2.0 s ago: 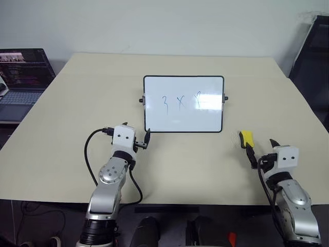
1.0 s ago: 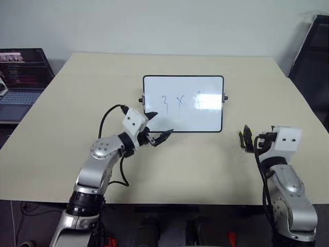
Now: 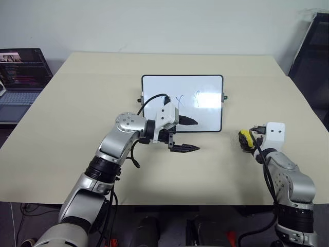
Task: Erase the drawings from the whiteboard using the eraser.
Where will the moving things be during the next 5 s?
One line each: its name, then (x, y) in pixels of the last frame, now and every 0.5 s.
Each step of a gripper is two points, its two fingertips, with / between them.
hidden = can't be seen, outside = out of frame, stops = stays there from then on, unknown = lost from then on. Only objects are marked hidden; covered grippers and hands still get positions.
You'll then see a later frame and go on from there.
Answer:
yellow and black eraser: (247, 139) (247, 139) (248, 139) (235, 125) (216, 103) (198, 90) (202, 102) (202, 90) (199, 112) (202, 100) (199, 94)
left gripper: (198, 123)/(200, 148) (195, 123)/(198, 147) (195, 123)/(198, 147) (184, 113)/(192, 133) (176, 106)/(189, 124) (172, 103)/(186, 120) (171, 105)/(185, 121) (172, 107)/(185, 123) (167, 110)/(180, 126) (166, 112)/(179, 127) (166, 113)/(180, 128)
right gripper: (240, 134)/(261, 133) (240, 133)/(256, 133) (240, 134)/(255, 133) (226, 121)/(240, 120) (206, 101)/(220, 98) (193, 93)/(204, 87) (196, 105)/(207, 99) (196, 93)/(207, 86) (196, 116)/(206, 109) (198, 104)/(208, 96) (195, 98)/(205, 90)

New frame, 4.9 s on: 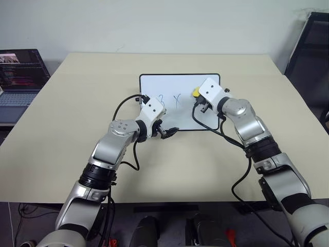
yellow and black eraser: (200, 94) (195, 93) (204, 115) (200, 103) (204, 120) (204, 122) (182, 97) (179, 101) (183, 95) (187, 89) (186, 92)
left gripper: (166, 113)/(179, 128) (166, 113)/(180, 129) (166, 113)/(179, 129) (158, 114)/(173, 129) (141, 115)/(160, 123) (140, 111)/(159, 119) (146, 104)/(164, 114) (147, 108)/(164, 119) (150, 109)/(167, 120) (152, 110)/(169, 121) (153, 110)/(170, 122)
right gripper: (196, 98)/(206, 91) (191, 97)/(201, 90) (201, 119)/(210, 112) (191, 103)/(202, 96) (193, 116)/(206, 114) (193, 120)/(205, 116) (176, 99)/(186, 91) (176, 104)/(185, 97) (180, 99)/(189, 91) (183, 93)/(192, 85) (182, 96)/(192, 88)

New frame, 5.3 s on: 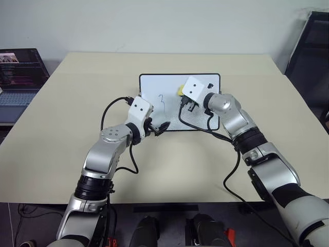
yellow and black eraser: (186, 92) (185, 109) (187, 107) (190, 99) (198, 114) (200, 119) (189, 110) (172, 98) (168, 94) (166, 98) (165, 97)
left gripper: (153, 110)/(171, 122) (154, 112)/(171, 123) (154, 112)/(172, 123) (155, 112)/(172, 123) (137, 110)/(157, 117) (129, 109)/(150, 114) (131, 106)/(152, 113) (137, 105)/(156, 114) (141, 109)/(158, 121) (142, 110)/(160, 123) (144, 111)/(162, 123)
right gripper: (182, 96)/(192, 89) (182, 113)/(190, 105) (184, 111)/(192, 103) (187, 103)/(195, 95) (190, 113)/(201, 109) (190, 115)/(203, 113) (180, 108)/(192, 104) (167, 100)/(176, 92) (165, 98)/(173, 90) (163, 102)/(171, 94) (162, 101)/(170, 93)

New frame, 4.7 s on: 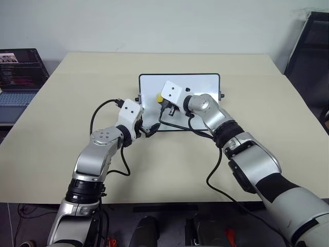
yellow and black eraser: (164, 99) (166, 96) (167, 95) (169, 96) (170, 110) (173, 101) (205, 116) (237, 131) (242, 136) stops
left gripper: (143, 111)/(160, 123) (145, 111)/(163, 123) (147, 112)/(164, 124) (144, 113)/(160, 127) (143, 114)/(159, 128) (143, 114)/(159, 128) (166, 114)/(178, 132) (189, 114)/(198, 135) (202, 125)/(205, 149) (207, 128)/(208, 153) (172, 125)/(183, 142)
right gripper: (161, 103)/(170, 95) (162, 99)/(171, 92) (163, 99)/(172, 91) (166, 100)/(174, 92) (168, 114)/(174, 105) (171, 107)/(175, 96) (200, 119)/(209, 112) (230, 131)/(243, 127) (235, 135)/(249, 132) (233, 131)/(253, 131) (229, 133)/(251, 131)

